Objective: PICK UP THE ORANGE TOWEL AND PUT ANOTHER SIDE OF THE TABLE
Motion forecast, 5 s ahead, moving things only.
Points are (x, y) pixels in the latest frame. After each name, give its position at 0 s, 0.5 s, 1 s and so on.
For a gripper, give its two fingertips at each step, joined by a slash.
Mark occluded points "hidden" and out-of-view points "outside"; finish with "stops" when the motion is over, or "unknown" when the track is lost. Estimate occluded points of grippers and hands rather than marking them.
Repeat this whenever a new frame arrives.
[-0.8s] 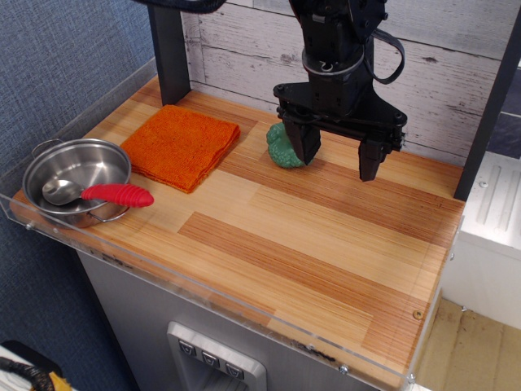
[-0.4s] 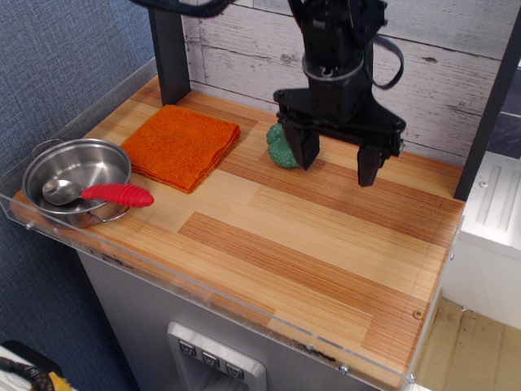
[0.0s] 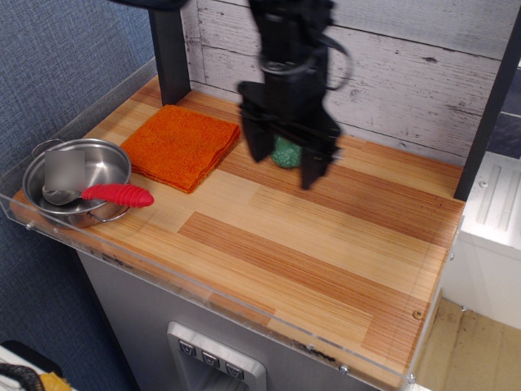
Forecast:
orange towel: (180, 147) (180, 147) (180, 147) (181, 148) (182, 150) (183, 152) (189, 159) (194, 171) (207, 188) (236, 208) (269, 226)
black robot gripper: (260, 160)/(308, 187) (193, 145)/(230, 170) (167, 135)/(198, 159) (162, 133)/(188, 158) (164, 137)/(187, 162) (165, 140)/(185, 167) (172, 146)/(190, 174) (178, 157)/(196, 187) (191, 173)/(210, 206) (220, 191)/(242, 227) (253, 208)/(279, 245)

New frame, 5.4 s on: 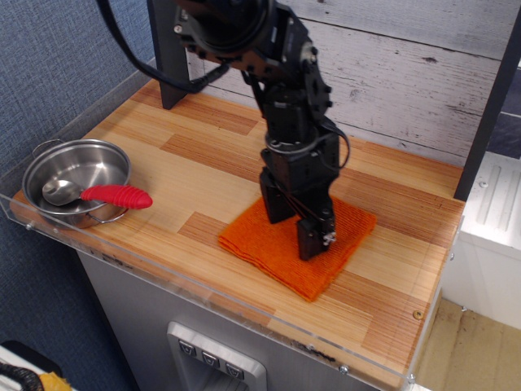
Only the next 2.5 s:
orange towel: (297, 239) (323, 253) (324, 261) stops
black robot gripper: (279, 221)/(309, 258) (304, 233)/(335, 272) (306, 231)/(339, 272) (309, 206)/(343, 247) (267, 167)/(305, 202) (223, 135)/(265, 165)

